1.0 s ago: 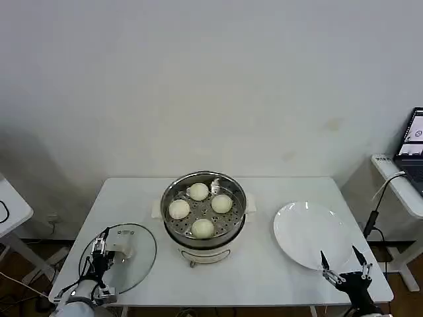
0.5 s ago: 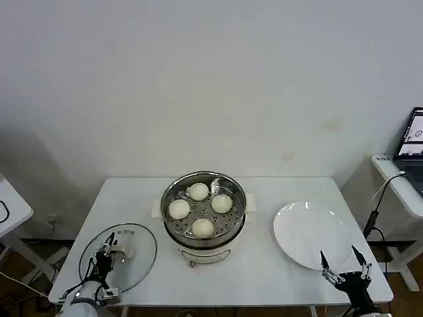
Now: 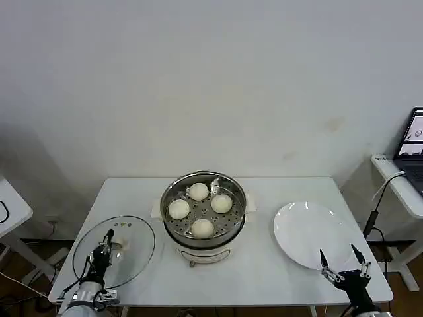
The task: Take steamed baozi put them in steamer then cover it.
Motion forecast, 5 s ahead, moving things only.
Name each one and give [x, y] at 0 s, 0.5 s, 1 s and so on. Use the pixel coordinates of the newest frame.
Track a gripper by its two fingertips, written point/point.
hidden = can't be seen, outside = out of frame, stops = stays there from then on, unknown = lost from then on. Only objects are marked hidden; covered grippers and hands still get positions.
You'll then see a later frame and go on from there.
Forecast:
glass lid with white handle: [114, 252] [93, 235] [94, 211] [119, 193] [152, 187] [177, 191] [192, 198] [201, 201] [202, 204] stops
robot's left gripper: [117, 231]/[117, 231] [95, 214]/[95, 214] [88, 187]/[88, 187] [116, 167]/[116, 167] [151, 161]/[151, 161] [177, 166]/[177, 166] [195, 174]/[195, 174] [204, 177]/[204, 177] [204, 180]/[204, 180] [207, 180]/[207, 180] [206, 172]/[207, 189]
robot's right gripper: [323, 245]/[350, 242] [317, 245]/[343, 240] [313, 245]/[339, 240] [304, 249]/[330, 244] [297, 251]/[323, 246] [292, 253]/[317, 247] [289, 254]/[313, 248] [288, 255]/[312, 249] stops

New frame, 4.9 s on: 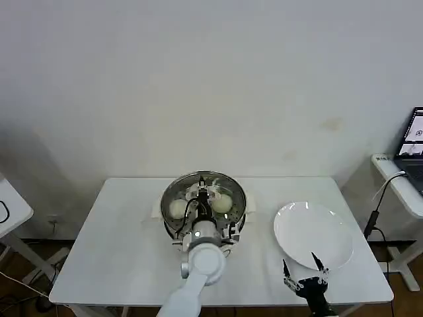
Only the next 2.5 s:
robot's left gripper: [206, 172]/[207, 189] [203, 172]/[205, 189] [199, 176]/[203, 194] [148, 180]/[170, 194] [93, 221]/[124, 222] [91, 253]/[121, 250]
robot's right gripper: [285, 256]/[309, 250] [284, 257]/[308, 251] [284, 258]/[307, 252] [290, 259]/[314, 253] [286, 258]/[310, 251] [276, 261]/[300, 254]

